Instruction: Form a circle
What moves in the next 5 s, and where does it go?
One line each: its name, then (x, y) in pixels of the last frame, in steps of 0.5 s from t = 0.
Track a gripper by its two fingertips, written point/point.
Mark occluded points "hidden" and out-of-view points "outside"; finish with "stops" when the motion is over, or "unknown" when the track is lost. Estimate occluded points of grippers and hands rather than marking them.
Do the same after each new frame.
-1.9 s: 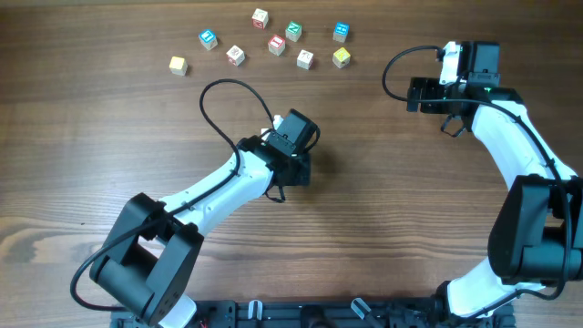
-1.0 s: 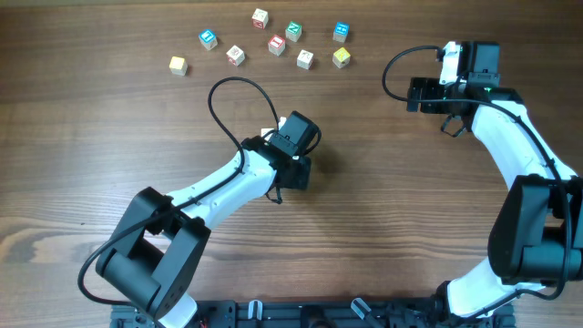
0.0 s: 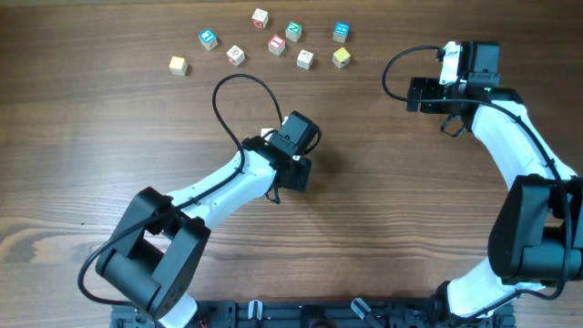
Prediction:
robot's left gripper: (291, 172)/(291, 172) (274, 184)/(274, 184) (268, 173)/(268, 173) (269, 169)/(270, 169) (286, 182)/(286, 182) (288, 173)/(288, 173) (293, 166)/(293, 166) (179, 149)/(219, 131) (179, 150)/(219, 133) (145, 103)/(188, 87) (150, 165)/(190, 159)

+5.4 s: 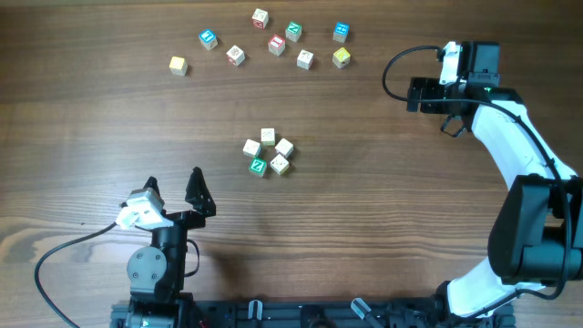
robot's right gripper: (409, 93)/(451, 94) (409, 93)/(451, 94) (412, 92)/(453, 95) (474, 44)/(541, 43) (434, 130)/(497, 115) (400, 176)/(448, 161) stops

